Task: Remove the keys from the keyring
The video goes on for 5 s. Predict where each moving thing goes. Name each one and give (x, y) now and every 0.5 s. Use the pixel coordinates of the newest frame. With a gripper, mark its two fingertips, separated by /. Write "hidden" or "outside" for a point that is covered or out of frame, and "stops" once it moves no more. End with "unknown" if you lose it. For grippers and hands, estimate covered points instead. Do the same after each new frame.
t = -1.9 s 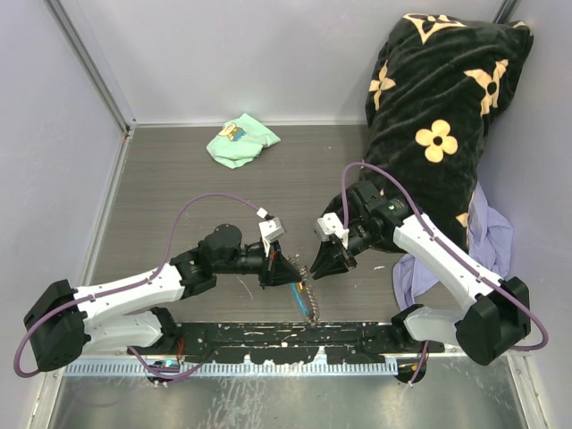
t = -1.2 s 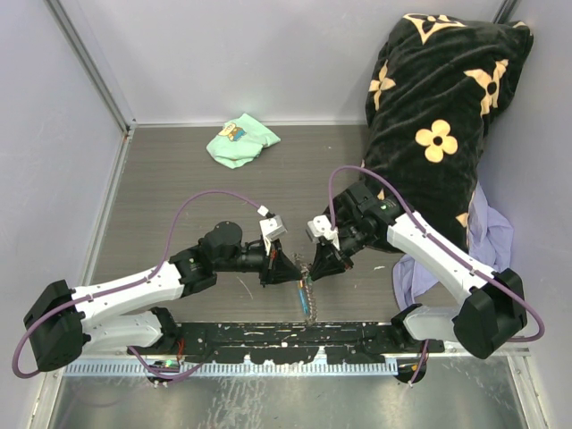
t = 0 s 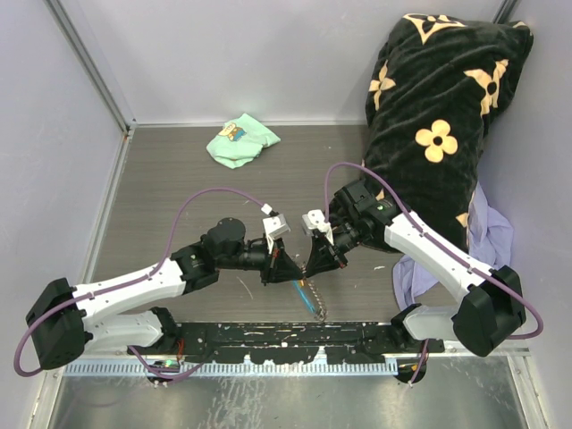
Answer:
large metal keyring with blue handle: (308, 290) (306, 287) (306, 284) (306, 283) (307, 283) (306, 282) stops
robot's left gripper: (302, 274)/(303, 275) (290, 262)/(295, 270) (286, 269)/(294, 271) (292, 267)/(303, 268) (297, 268)/(301, 268) (292, 270)/(293, 270) (283, 271)/(290, 272) (295, 267)/(304, 268) (298, 268)/(301, 269) (298, 267)/(298, 267) (297, 264)/(298, 264)
robot's right gripper: (305, 274)/(305, 274) (305, 273)/(305, 273) (306, 269)/(306, 269) (306, 269)/(306, 269) (306, 269)/(306, 269) (306, 267)/(306, 267) stops

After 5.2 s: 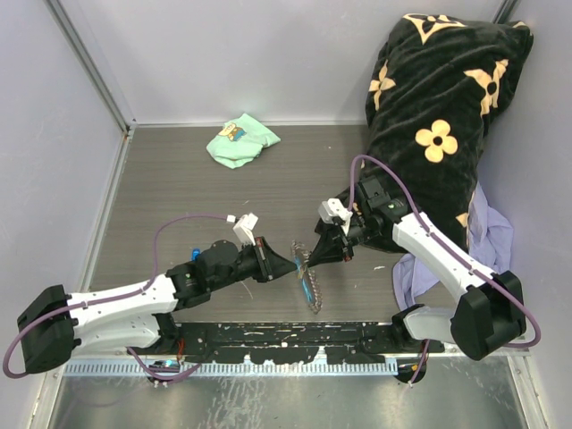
robot's left gripper: (295, 265)/(295, 265) (282, 266)/(286, 266) (289, 258)/(295, 266) (298, 260)/(301, 265) (303, 266)/(303, 266) (305, 263)/(305, 264) (309, 263)/(309, 264) (287, 255)/(290, 265) (293, 255)/(295, 263) (302, 260)/(304, 267) (305, 261)/(306, 264)

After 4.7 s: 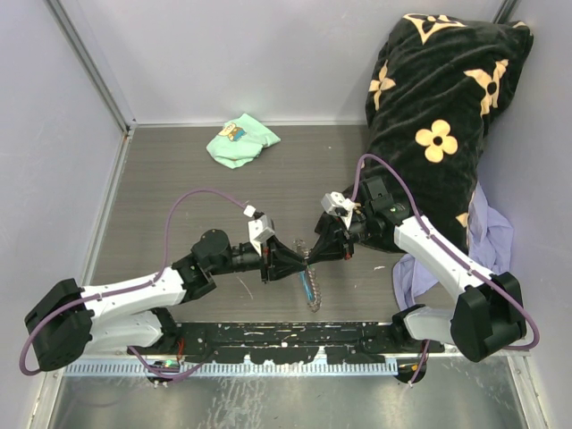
large metal keyring with blue handle: (307, 275) (307, 277) (308, 280) (309, 282) (309, 282) (307, 282) (305, 275) (301, 256) (292, 245) (290, 239) (288, 241)
key with yellow tag: (302, 268) (300, 269) (297, 275) (298, 275) (300, 274) (302, 276) (303, 270) (300, 255) (292, 242) (287, 234) (286, 234)
robot's left gripper: (305, 260)/(306, 266) (306, 261)/(306, 262) (305, 264)/(305, 265) (305, 264)/(306, 265) (308, 264)/(308, 265) (307, 258)/(309, 261) (284, 248)/(288, 253) (271, 232)/(275, 238) (267, 234)/(272, 240) (269, 230)/(275, 237) (274, 220)/(280, 227)
robot's right gripper: (306, 260)/(306, 260) (306, 261)/(306, 261) (307, 266)/(307, 265) (307, 266)/(307, 264) (308, 266)/(307, 264) (307, 267)/(307, 267) (306, 257)/(306, 257) (299, 241)/(299, 241) (297, 230)/(297, 230) (287, 223)/(287, 223) (293, 223)/(293, 223)

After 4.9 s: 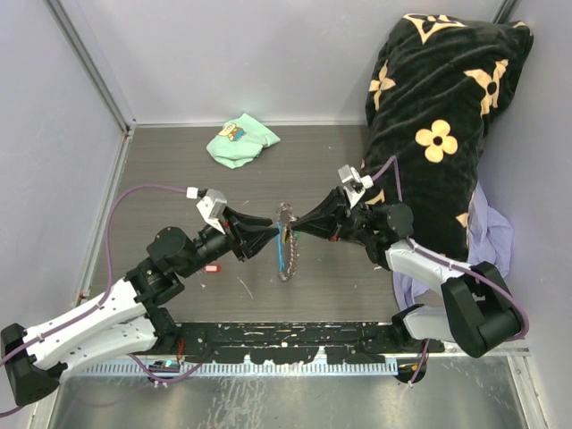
large metal keyring with blue handle: (287, 241) (291, 241) (291, 240) (293, 240) (292, 240) (293, 240) (297, 239) (300, 236) (304, 234) (308, 235) (310, 236)
key with yellow tag: (285, 235) (289, 233) (290, 232) (290, 233) (290, 233) (288, 236) (289, 238) (279, 242) (268, 244) (252, 228) (236, 213)
robot's left gripper: (272, 222)/(278, 228) (274, 219)/(279, 225) (280, 218)/(285, 227) (284, 219)/(287, 225) (287, 221)/(288, 224) (288, 224)/(288, 224) (290, 227)/(290, 228) (284, 231)/(284, 231) (265, 237)/(266, 237) (250, 223)/(250, 223) (231, 207)/(232, 207)
robot's right gripper: (292, 223)/(292, 223) (294, 220)/(294, 220) (294, 221)/(294, 221) (294, 222)/(294, 222) (294, 222)/(294, 222) (295, 222)/(295, 222) (295, 220)/(295, 220) (298, 221)/(298, 221) (308, 218)/(308, 218) (311, 218)/(311, 218) (313, 219)/(313, 219)

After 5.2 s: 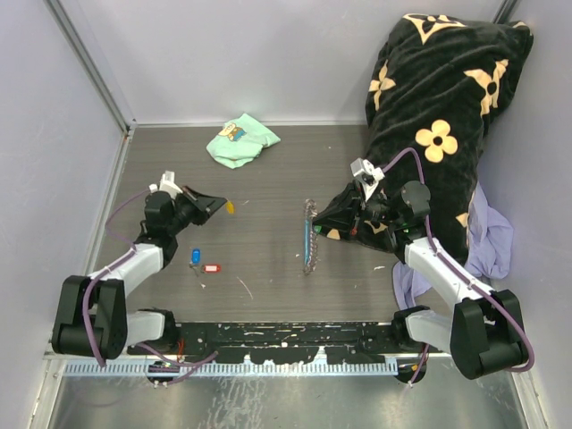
large metal keyring with blue handle: (310, 236) (310, 236) (310, 236) (309, 237) (308, 235) (307, 209) (283, 203) (254, 203) (250, 204) stops
key with yellow tag: (229, 206) (212, 215) (199, 238) (195, 254) (195, 255) (195, 255) (195, 255) (195, 255) hidden (195, 255) (195, 255)
robot's left gripper: (224, 200)/(224, 199) (205, 212)/(205, 211) (192, 236)/(193, 235) (189, 248)/(196, 234) (210, 227)/(216, 218) (214, 230)/(222, 223) (206, 232)/(218, 227) (204, 241)/(217, 236) (203, 245)/(217, 240) (206, 236)/(220, 230) (187, 203)/(204, 209)
robot's right gripper: (313, 218)/(313, 218) (313, 219)/(313, 219) (313, 219)/(313, 219) (313, 220)/(313, 220) (312, 218)/(312, 218) (313, 193)/(313, 193) (289, 185)/(289, 185) (253, 183)/(253, 183) (240, 180)/(243, 178) (245, 182)/(258, 164) (318, 154)/(342, 128)

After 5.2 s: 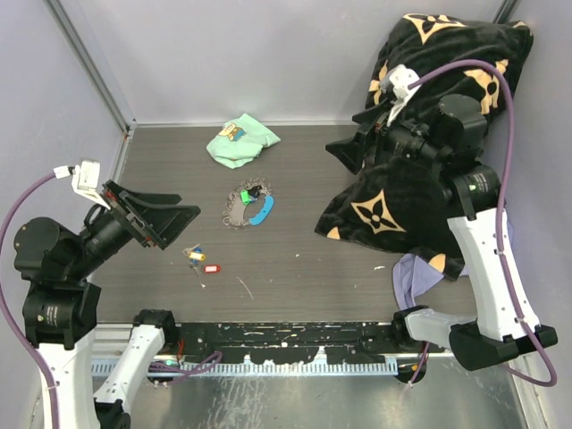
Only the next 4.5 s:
robot's right gripper: (327, 145)/(352, 118) (336, 134)/(363, 112) (346, 137)/(374, 116) (349, 136)/(378, 116) (349, 137)/(378, 116) (351, 138)/(381, 116) stops

